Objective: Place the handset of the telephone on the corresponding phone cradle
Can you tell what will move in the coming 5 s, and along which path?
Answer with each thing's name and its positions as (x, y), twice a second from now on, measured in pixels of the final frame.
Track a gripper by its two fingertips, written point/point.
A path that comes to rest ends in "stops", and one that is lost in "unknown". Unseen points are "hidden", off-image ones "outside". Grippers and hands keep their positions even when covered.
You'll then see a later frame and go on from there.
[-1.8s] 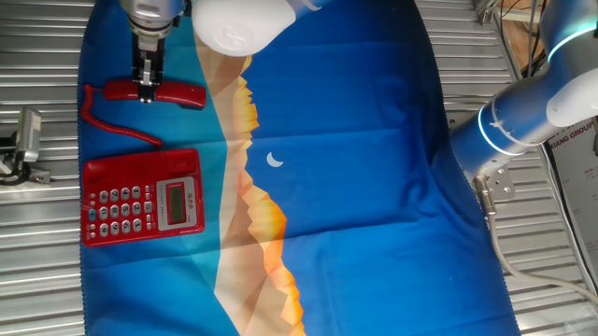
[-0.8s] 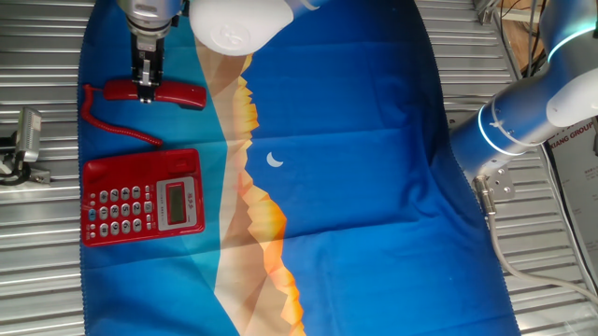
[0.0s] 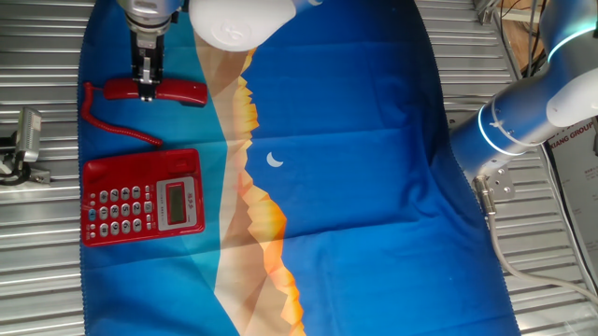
red telephone handset: (155, 91) (156, 89) (153, 87) (153, 86) (149, 91) (146, 95) (143, 100) (139, 106) (135, 112) (134, 115) (133, 119)
gripper: (149, 97)/(150, 79) (149, 95)/(150, 77) (148, 94)/(147, 75) (147, 94)/(147, 75) (143, 100)/(143, 81) (140, 106)/(140, 87) (135, 108)/(136, 89) (132, 110)/(133, 90) (128, 119)/(130, 98) (123, 125)/(125, 105) (125, 128)/(126, 107)

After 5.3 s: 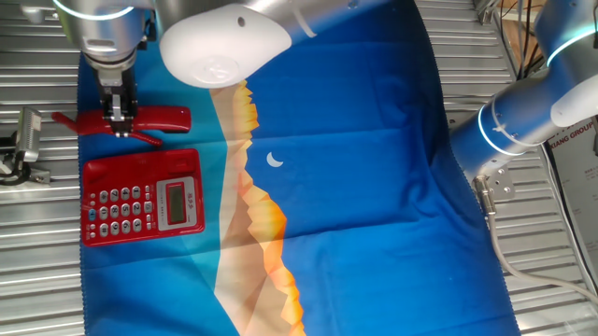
red telephone handset: (133, 120) (134, 125) (134, 129) (136, 135) stops
gripper: (126, 129)/(126, 108) (127, 134)/(126, 113) (128, 139)/(128, 117) (130, 145)/(130, 123) (131, 146)/(131, 125) stops

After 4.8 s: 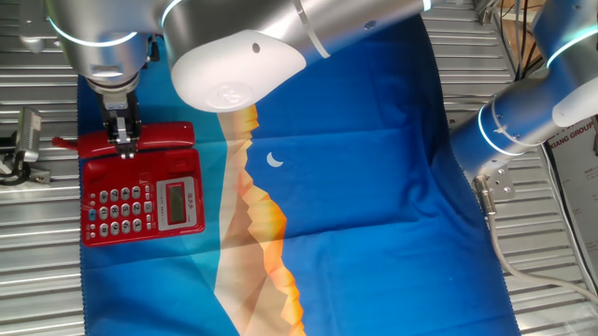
red telephone handset: (136, 139) (135, 138) (135, 139) (136, 140) (136, 139) (136, 140) (136, 145) (136, 150) (138, 153) stops
gripper: (130, 148)/(127, 127) (130, 149)/(125, 127) (129, 149)/(127, 127) (128, 149)/(128, 128) (129, 149)/(128, 127) (128, 149)/(128, 128) (129, 153)/(129, 132) (129, 159)/(129, 137) (130, 162)/(131, 140) (134, 165)/(133, 143) (136, 164)/(135, 143)

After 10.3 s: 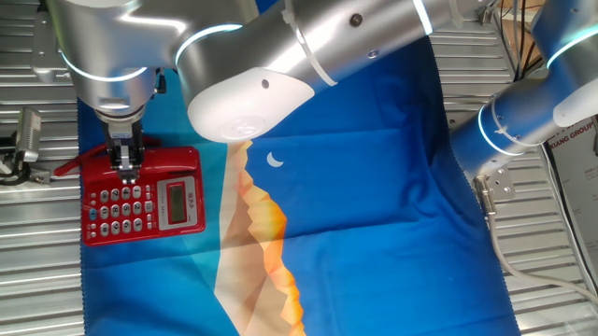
gripper: (131, 173)/(130, 152) (132, 173)/(131, 152) (131, 173)/(130, 152) (131, 174)/(130, 152) (131, 174)/(130, 152) (131, 174)/(130, 152) (132, 177)/(130, 148) (131, 184)/(129, 136) (134, 182)/(131, 133) (141, 177)/(137, 128) (140, 178)/(135, 128)

